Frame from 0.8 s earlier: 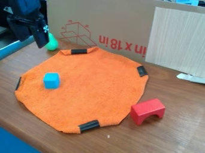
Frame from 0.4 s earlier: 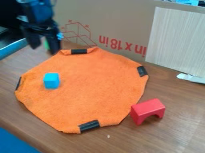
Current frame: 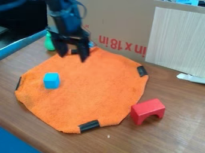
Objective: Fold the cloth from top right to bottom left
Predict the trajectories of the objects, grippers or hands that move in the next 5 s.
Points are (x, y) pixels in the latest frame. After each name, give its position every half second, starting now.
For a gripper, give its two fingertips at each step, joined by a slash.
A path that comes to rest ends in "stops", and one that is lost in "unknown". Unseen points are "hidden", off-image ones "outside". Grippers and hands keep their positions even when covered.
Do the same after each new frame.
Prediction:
orange cloth with black tape: (83, 88) (83, 88) (83, 88) (83, 88) (83, 88) (82, 88) (79, 90) (76, 91) (73, 93) (66, 91) (59, 87)
black robot gripper: (62, 57)/(83, 62) (88, 64)/(110, 67) (113, 72)/(137, 73) (128, 74)/(151, 74) (134, 73)/(157, 73) (133, 76)/(146, 76) (125, 72)/(135, 71) (116, 66)/(125, 65) (102, 65)/(110, 64) (69, 62)/(78, 62) (43, 59)/(50, 60)

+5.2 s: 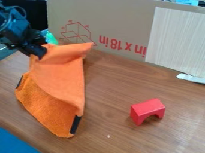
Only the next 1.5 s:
orange cloth with black tape: (55, 85) (44, 83) (37, 84) (34, 89)
black robot gripper: (33, 58)/(40, 59) (16, 57)/(23, 59) (5, 59)/(11, 61) (0, 58)/(5, 60)

